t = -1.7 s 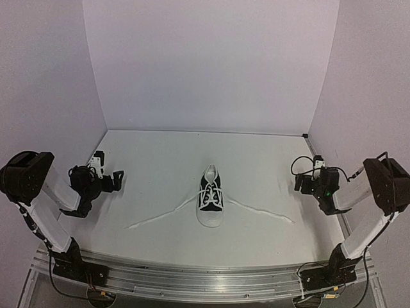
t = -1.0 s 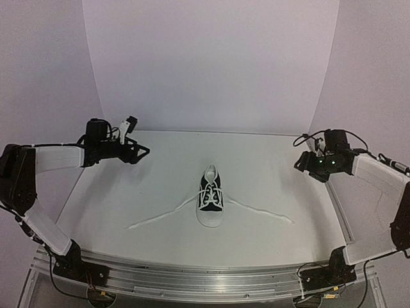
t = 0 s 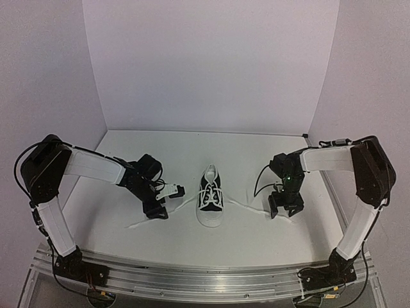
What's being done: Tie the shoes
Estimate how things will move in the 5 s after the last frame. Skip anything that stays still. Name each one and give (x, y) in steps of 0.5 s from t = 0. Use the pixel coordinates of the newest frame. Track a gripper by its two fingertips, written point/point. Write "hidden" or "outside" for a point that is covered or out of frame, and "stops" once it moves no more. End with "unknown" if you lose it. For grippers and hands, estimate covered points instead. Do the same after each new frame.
white shoelace: (210, 205) (211, 201) (207, 193) (199, 186) (197, 191) (195, 194) (194, 192) (193, 192) (193, 192) (193, 193) (194, 197)
robot's left gripper: (163, 204)/(166, 218) (165, 208)/(165, 208) (179, 180)/(179, 181) (183, 178)/(183, 178) (181, 186)/(181, 187) (184, 179)/(184, 179) (178, 168)/(178, 168) (169, 172)/(170, 172) (169, 172)/(170, 172) (169, 175)/(169, 176) (175, 197)/(175, 198)
robot's right gripper: (272, 217)/(289, 215) (277, 215)/(278, 215) (260, 155)/(260, 155) (183, 141)/(183, 141) (177, 171)/(179, 172) (180, 167)/(192, 171) (183, 169)/(200, 164) (162, 215)/(172, 205) (167, 216)/(174, 210) (178, 212)/(178, 212) (192, 191)/(192, 191)

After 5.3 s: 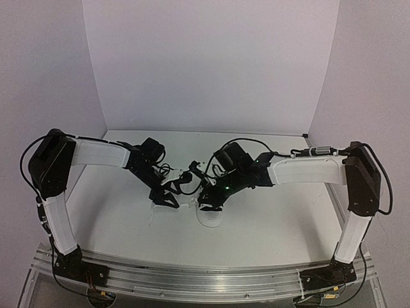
white shoelace: (194, 201) (195, 202) (196, 201) (196, 201) (196, 201) (196, 201) (196, 201) (195, 198) (193, 194) stops
robot's left gripper: (180, 194)/(178, 207) (205, 180)/(206, 187) (209, 187)/(210, 190) (203, 178)/(204, 184) (196, 180)/(197, 186) (195, 186)/(196, 191) (195, 193)/(196, 196) (195, 188)/(196, 188) (198, 172)/(198, 173) (197, 183)/(197, 183) (197, 177)/(197, 187)
robot's right gripper: (199, 201)/(199, 201) (214, 206)/(214, 206) (218, 197)/(218, 197) (219, 196)/(219, 196) (219, 196)/(219, 196) (219, 198)/(219, 198) (219, 198)/(219, 198) (214, 190)/(214, 190) (204, 182)/(204, 182) (202, 179)/(202, 179) (204, 173)/(204, 173)

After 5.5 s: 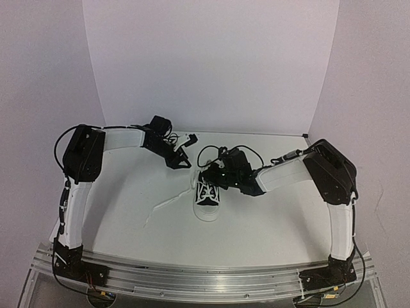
robot's left gripper: (187, 160)/(190, 167) (195, 171)/(196, 180) (197, 171)/(197, 179) (198, 171)/(199, 178) (200, 173)/(200, 175) (198, 169)/(198, 170) (196, 169)/(196, 169) (196, 169)/(196, 169) (197, 169)/(197, 169) (197, 169)/(197, 169) (194, 164)/(194, 164)
robot's right gripper: (203, 174)/(203, 174) (203, 174)/(203, 174) (203, 174)/(203, 174) (203, 175)/(203, 175) (201, 176)/(201, 176) (199, 174)/(205, 176) (167, 192)/(175, 181) (151, 220)/(155, 203) (152, 215)/(157, 200) (162, 210)/(162, 210) (178, 194)/(178, 194)

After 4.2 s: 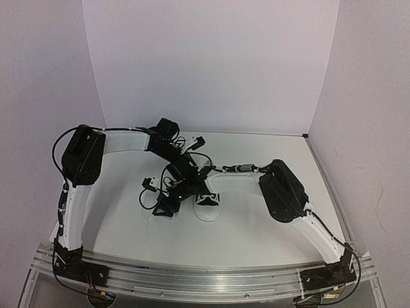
white shoelace: (192, 189) (196, 187) (201, 184) (211, 181) (215, 183) (213, 181) (209, 182) (209, 184) (212, 186) stops
robot's left gripper: (197, 169)/(197, 169) (196, 165)/(196, 165) (191, 163)/(191, 163) (186, 160)/(186, 161) (168, 175)/(168, 175) (165, 161)/(165, 161) (154, 167)/(154, 168) (154, 170)/(154, 171) (172, 159)/(173, 160) (175, 149)/(175, 149) (174, 147)/(174, 147)
robot's right gripper: (155, 215)/(159, 202) (165, 211)/(165, 210) (204, 169)/(204, 169) (258, 171)/(259, 171) (276, 185)/(276, 185) (281, 168)/(281, 168) (274, 175)/(274, 175) (270, 188)/(270, 188) (265, 191)/(277, 198) (204, 170)/(216, 161) (190, 177)/(195, 170)

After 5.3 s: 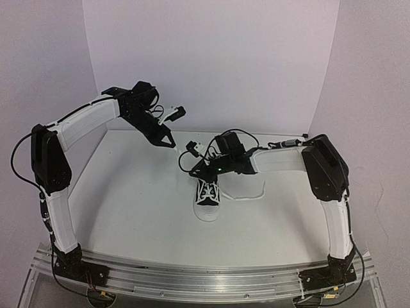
robot's left gripper: (174, 147)/(174, 147) (164, 180)/(168, 189) (183, 168)/(182, 177) (195, 179)/(195, 183) (197, 181)/(198, 187) (204, 177)/(204, 184) (209, 181)/(209, 188) (209, 179)/(208, 188) (203, 174)/(202, 182) (207, 174)/(207, 175) (208, 176)/(208, 178)
robot's right gripper: (190, 174)/(192, 172) (195, 174)/(195, 174) (196, 175)/(196, 175) (197, 176)/(197, 176) (197, 171)/(197, 171) (198, 169)/(198, 169) (200, 169)/(200, 169) (209, 174)/(209, 174) (209, 171)/(210, 171) (207, 167)/(207, 167) (203, 166)/(203, 166)

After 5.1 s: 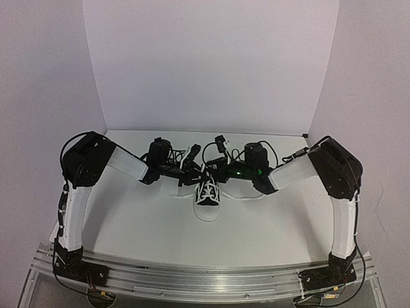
white shoelace: (214, 190) (214, 190) (214, 191) (214, 191) (214, 191) (211, 186) (205, 180) (199, 181) (196, 186) stops
robot's left gripper: (209, 176)/(208, 179) (210, 178)/(210, 178) (209, 179)/(209, 180) (208, 179)/(208, 179) (208, 180)/(208, 180) (208, 180)/(208, 180) (209, 178)/(209, 178) (207, 180)/(207, 181) (209, 188)/(209, 188) (206, 183)/(206, 183) (206, 182)/(206, 183)
robot's right gripper: (203, 166)/(203, 166) (202, 166)/(203, 166) (205, 172)/(211, 169) (225, 167)/(242, 168) (263, 191)/(277, 194) (263, 188)/(264, 188) (207, 131)/(208, 131) (186, 143)/(186, 143) (180, 149)/(193, 155) (205, 143)/(220, 150) (201, 163)/(214, 167)

